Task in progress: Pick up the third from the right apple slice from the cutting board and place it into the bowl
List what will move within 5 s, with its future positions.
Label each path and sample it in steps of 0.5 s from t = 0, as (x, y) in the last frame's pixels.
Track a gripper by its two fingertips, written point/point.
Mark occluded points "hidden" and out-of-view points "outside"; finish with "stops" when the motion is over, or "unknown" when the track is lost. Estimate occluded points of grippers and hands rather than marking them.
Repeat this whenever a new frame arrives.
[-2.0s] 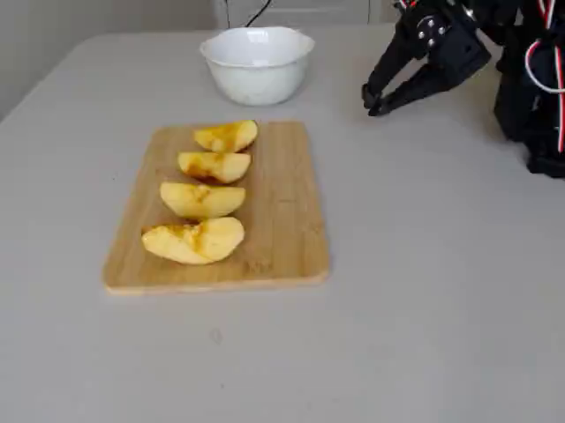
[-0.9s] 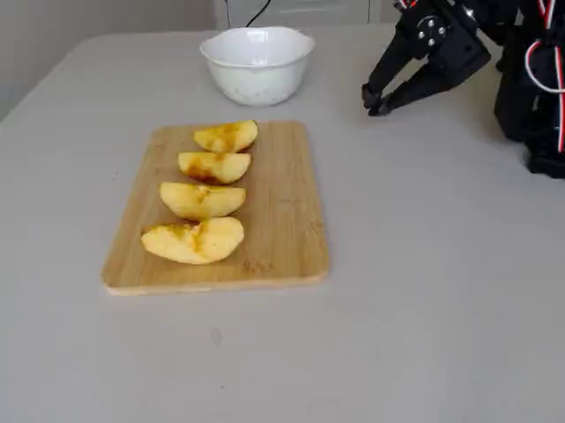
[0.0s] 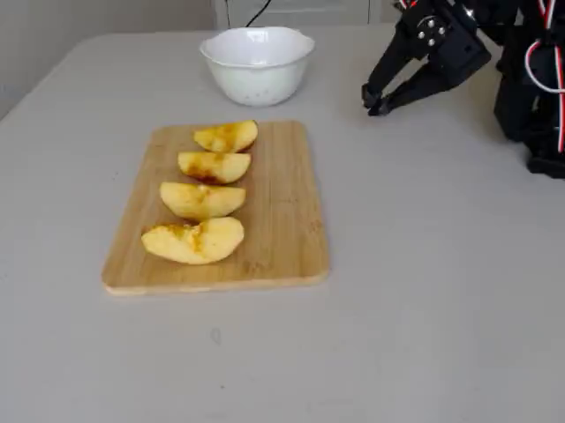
apple slice: (202, 200) (202, 200) (202, 200) (202, 200) (202, 200) (203, 199) (203, 197) (204, 196) hidden (218, 2) hidden
black robot gripper: (371, 114)/(366, 107) (371, 116)/(365, 108) (317, 105)/(329, 94) (222, 130)/(277, 114) (185, 184)/(243, 156) (174, 206)/(226, 176) (181, 208)/(220, 181) (186, 209)/(215, 185) outside outside outside

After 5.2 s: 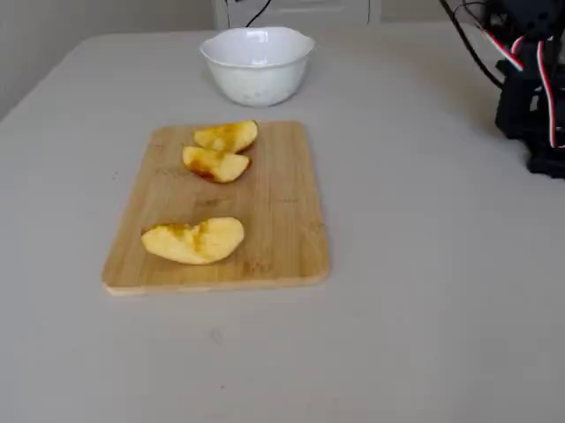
black robot gripper: outside outside outside outside (364, 90)/(360, 82) (369, 110)/(365, 102) (371, 115)/(366, 108) stops

